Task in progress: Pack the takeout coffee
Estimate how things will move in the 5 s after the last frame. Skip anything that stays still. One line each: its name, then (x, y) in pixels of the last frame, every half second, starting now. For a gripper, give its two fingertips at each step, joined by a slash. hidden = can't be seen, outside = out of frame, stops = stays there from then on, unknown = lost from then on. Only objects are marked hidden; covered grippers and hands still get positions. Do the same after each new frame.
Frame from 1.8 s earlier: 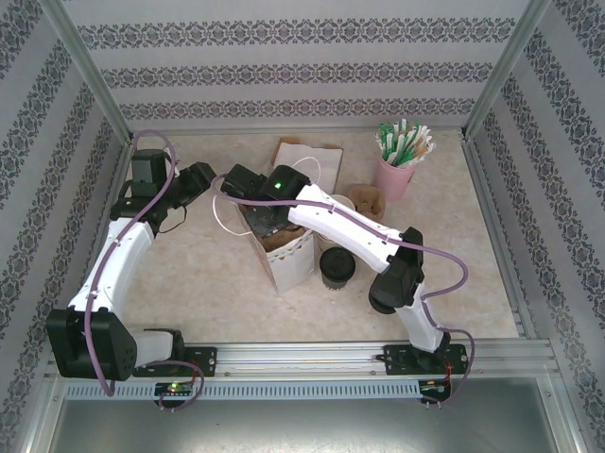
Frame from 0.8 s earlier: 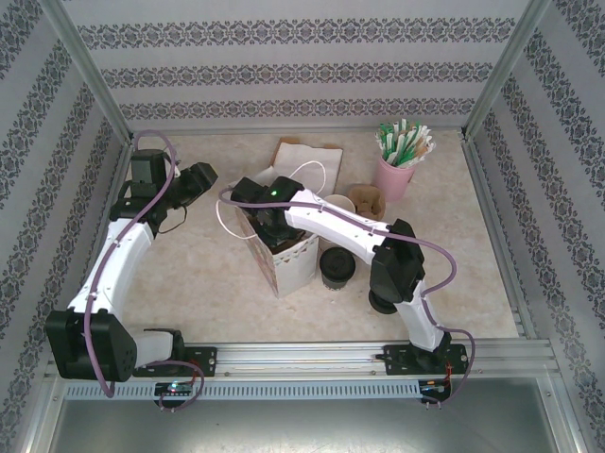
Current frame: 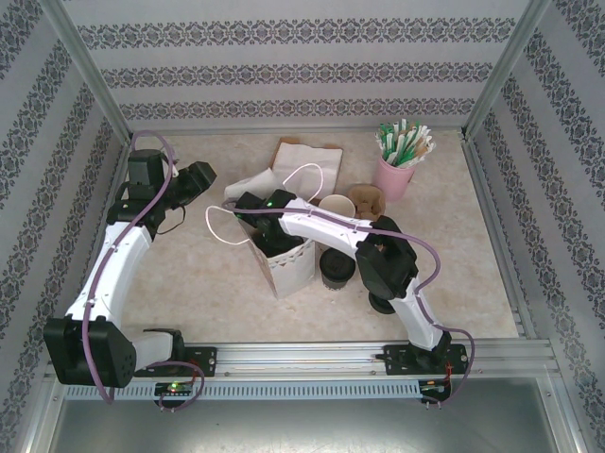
robot's left gripper: (200, 183)/(213, 172) (200, 182)/(212, 172) (200, 183)/(212, 173) (198, 183)/(211, 173) (198, 184)/(212, 175) (196, 184)/(213, 175) (196, 187)/(214, 177) (196, 188)/(214, 178) (195, 193)/(213, 184) stops
robot's right gripper: (276, 257)/(286, 253) (277, 261)/(287, 256) (272, 259)/(288, 254) (264, 248)/(286, 240) (256, 228)/(285, 218) (261, 209)/(293, 198) (306, 206)/(336, 196) (353, 257)/(380, 249) (349, 273)/(362, 271) (345, 270)/(360, 269) (333, 269)/(356, 264)

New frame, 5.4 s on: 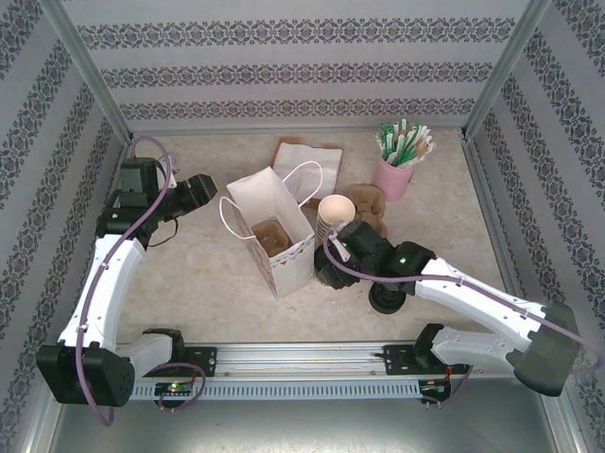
black lidded coffee cup: (331, 264) (331, 263) (332, 263) (333, 261) (333, 260) (333, 260) (334, 258) (333, 258) (340, 262) (345, 266) (346, 266)
robot's right gripper: (328, 270)/(348, 255) (328, 272)/(347, 248) (327, 271)/(345, 250) (326, 266)/(344, 248) (330, 265)/(353, 244) (327, 267)/(346, 243) (328, 263)/(343, 242) (328, 265)/(341, 243) (331, 266)/(349, 248) (339, 269)/(361, 254) (339, 266)/(364, 252)

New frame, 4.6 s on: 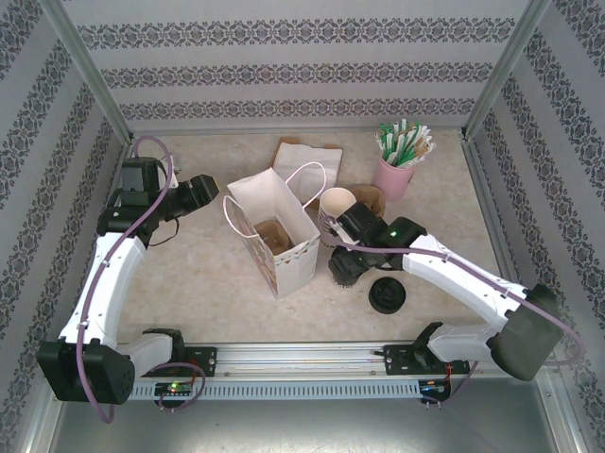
white paper bag with handles: (273, 233) (273, 233) (273, 233) (273, 233) (273, 233) (273, 233) (278, 235) (287, 239) (296, 244) (302, 250) (302, 251)
brown cardboard cup carrier: (276, 243) (276, 243) (276, 243) (276, 243) (276, 243) (276, 243) (280, 246) (287, 251) (294, 256) (301, 260) (301, 260)
black lidded coffee cup: (345, 266) (346, 265) (346, 265) (349, 263) (355, 255) (362, 242) (360, 226) (353, 210) (336, 201) (307, 208) (295, 220)
robot's left gripper: (198, 196)/(216, 187) (198, 196)/(216, 187) (198, 196)/(216, 187) (198, 196)/(216, 187) (198, 198)/(216, 188) (208, 202)/(224, 191) (221, 213)/(236, 203) (226, 228)/(240, 218) (232, 243)/(246, 234) (239, 249)/(253, 241) (223, 247)/(241, 241)
robot's right gripper: (339, 268)/(362, 253) (339, 265)/(364, 251) (338, 266)/(364, 253) (340, 264)/(363, 253) (348, 253)/(372, 244) (357, 241)/(383, 233) (365, 229)/(392, 220) (368, 216)/(394, 206) (340, 201)/(364, 188) (308, 211)/(330, 195) (291, 224)/(312, 206)

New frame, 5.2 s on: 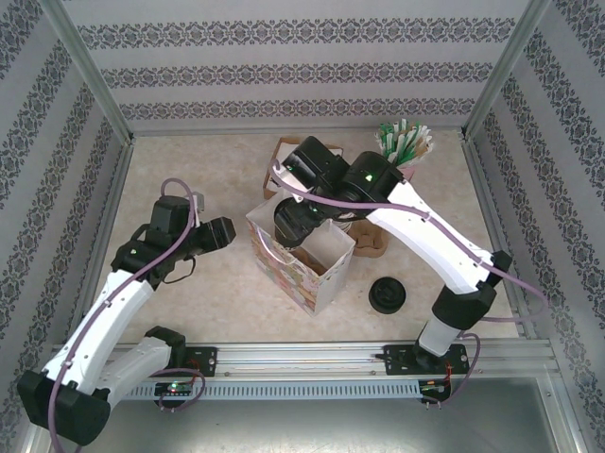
black lidded coffee cup: (292, 224) (286, 228) (283, 233) (286, 230) (290, 227) (290, 231) (289, 233) (289, 236) (290, 239) stops
robot's left gripper: (211, 235)/(232, 229) (205, 222)/(227, 216) (208, 218)/(230, 212) (221, 214)/(242, 209) (235, 214)/(254, 211) (241, 215)/(259, 212) (243, 212)/(262, 210) stops
robot's right gripper: (287, 224)/(307, 208) (279, 229)/(298, 213) (276, 233)/(295, 217) (276, 232)/(295, 216) (284, 225)/(303, 210) (284, 231)/(303, 216) (280, 232)/(299, 219) (280, 235)/(299, 222) (282, 240)/(300, 227) stops

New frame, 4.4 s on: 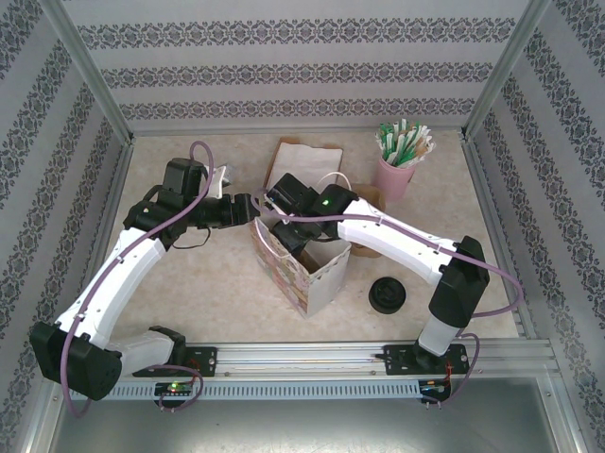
robot's left gripper: (247, 213)/(262, 210) (247, 213)/(262, 210) (246, 213)/(261, 209) (246, 213)/(261, 209) (239, 209)/(254, 205) (222, 202)/(240, 197) (223, 204)/(240, 199) (223, 206)/(241, 201) stops
robot's right gripper: (281, 241)/(299, 229) (282, 244)/(299, 231) (281, 245)/(299, 232) (279, 248)/(296, 234) (280, 251)/(296, 238) (279, 252)/(296, 240) (279, 254)/(296, 242) (279, 254)/(296, 242) (277, 253)/(297, 240) (279, 258)/(308, 242) (277, 249)/(309, 233)

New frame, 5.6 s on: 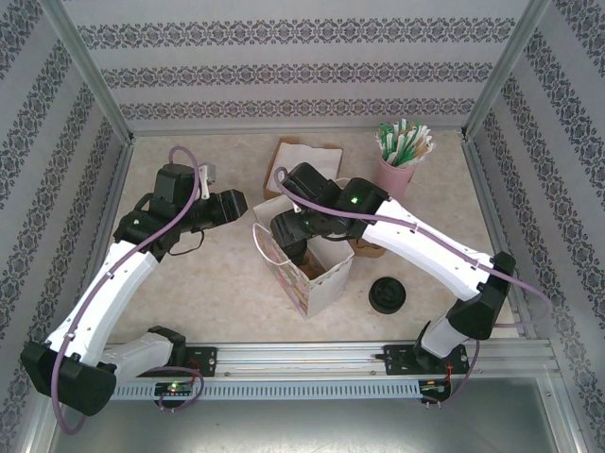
brown paper-wrapped straw: (409, 159) (409, 159) (409, 159) (409, 159) (409, 159) (409, 159) (409, 159) (409, 160) (417, 139) (427, 110) (399, 102)
robot's left gripper: (228, 208)/(245, 203) (229, 205)/(246, 200) (229, 205)/(247, 200) (230, 204)/(248, 199) (227, 201)/(245, 197) (224, 198)/(243, 194) (222, 197)/(242, 193) (222, 198)/(242, 194) (222, 198)/(242, 194) (223, 198)/(243, 194) (221, 173)/(241, 177)
robot's right gripper: (281, 230)/(308, 220) (297, 221)/(315, 215) (313, 224)/(329, 218) (326, 219)/(345, 211) (390, 164)/(415, 164) (438, 149)/(449, 154) (426, 129)/(433, 132) (418, 134)/(424, 137) (419, 139)/(419, 140) (428, 112)/(429, 113) (443, 103)/(443, 103)

